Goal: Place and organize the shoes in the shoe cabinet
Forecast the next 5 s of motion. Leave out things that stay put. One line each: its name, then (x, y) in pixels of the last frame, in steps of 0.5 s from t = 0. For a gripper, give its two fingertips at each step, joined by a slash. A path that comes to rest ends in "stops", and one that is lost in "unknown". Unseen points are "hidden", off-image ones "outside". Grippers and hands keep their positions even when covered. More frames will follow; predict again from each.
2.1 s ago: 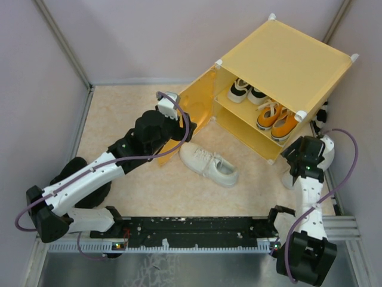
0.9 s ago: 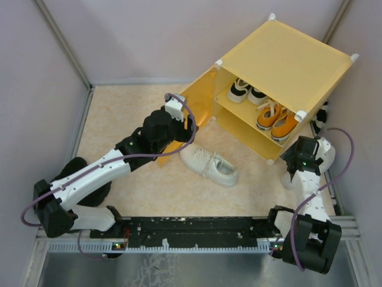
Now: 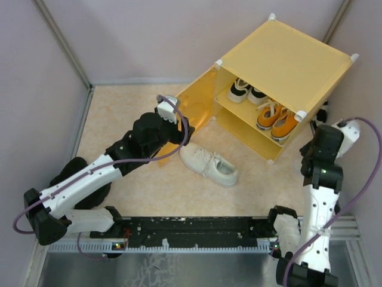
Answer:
white sneaker: (319, 152) (345, 71) (289, 45) (253, 52) (232, 114) (239, 142) (247, 155) (256, 152) (259, 150) stops
robot's left gripper: (179, 122)/(194, 128) (177, 121)/(192, 128) (175, 121)/(191, 128) (173, 118)/(189, 124) (166, 118)/(183, 122) stops
robot's right gripper: (313, 148)/(313, 149) (325, 87)/(326, 87) (292, 65)/(293, 65) (232, 66)/(233, 66) (233, 130)/(234, 129) (240, 154)/(241, 153) (245, 164)/(246, 163) (252, 155)/(253, 155) (246, 147)/(262, 149) (227, 154)/(241, 150) (222, 161)/(233, 156)

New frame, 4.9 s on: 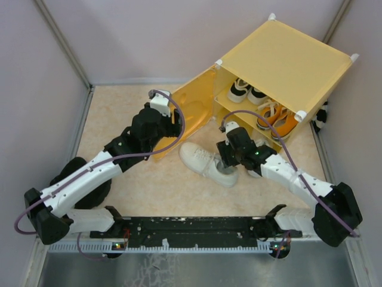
white sneaker: (260, 150) (260, 150) (260, 150) (260, 150) (260, 150) (260, 150) (260, 150) (260, 147) (261, 139) (260, 136) (261, 135)
white sneaker: (209, 164) (209, 164) (227, 151) (240, 145) (240, 145) (240, 145) (240, 145) (240, 142) (242, 133) (241, 131) (242, 129)
robot's right gripper: (223, 160)/(234, 155) (224, 163)/(227, 162) (239, 158)/(240, 158) (248, 151)/(251, 152) (239, 142)/(253, 146) (248, 147)/(265, 150) (250, 154)/(253, 155) (253, 151)/(254, 152) (256, 141)/(257, 142) (245, 131)/(257, 134) (240, 128)/(252, 129)

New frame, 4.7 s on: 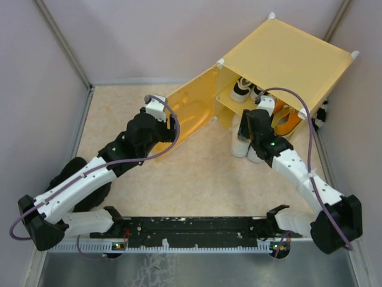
white sneaker: (260, 136) (261, 134) (262, 132) (263, 130) (263, 130) (263, 130) (263, 125) (263, 121) stops
white sneaker: (241, 130) (242, 128) (243, 126) (243, 123) (243, 117) (243, 117) (243, 117) (243, 116) (244, 113) stops
yellow cabinet door: (182, 112) (182, 112) (182, 111) (182, 111) (181, 111) (181, 111) (181, 111) (181, 111) (182, 111) (184, 113) (189, 117)
robot's left gripper: (161, 121)/(179, 125) (162, 121)/(179, 126) (161, 121)/(178, 125) (161, 122)/(178, 127) (162, 123)/(179, 127) (162, 123)/(179, 127) (161, 123)/(179, 127) (161, 122)/(178, 127) (164, 122)/(180, 127) (161, 120)/(178, 126) (155, 96)/(173, 104)
robot's right gripper: (243, 125)/(257, 127) (234, 147)/(243, 146) (238, 158)/(245, 158) (240, 137)/(246, 138) (230, 135)/(237, 136) (245, 161)/(254, 163) (252, 149)/(260, 150) (251, 137)/(258, 137) (234, 133)/(242, 132) (236, 127)/(244, 127) (215, 133)/(224, 128)

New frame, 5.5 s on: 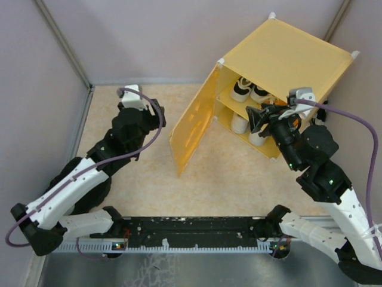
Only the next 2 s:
yellow cabinet door: (193, 121) (215, 123) (243, 121) (253, 116) (257, 112)
robot's left gripper: (144, 109)/(162, 107) (186, 126)/(198, 128) (223, 126)/(232, 129) (187, 124)/(199, 126) (165, 132)/(184, 136)
robot's right gripper: (247, 106)/(261, 103) (238, 107)/(256, 102) (236, 108)/(253, 101) (222, 117)/(240, 115) (241, 122)/(259, 124)

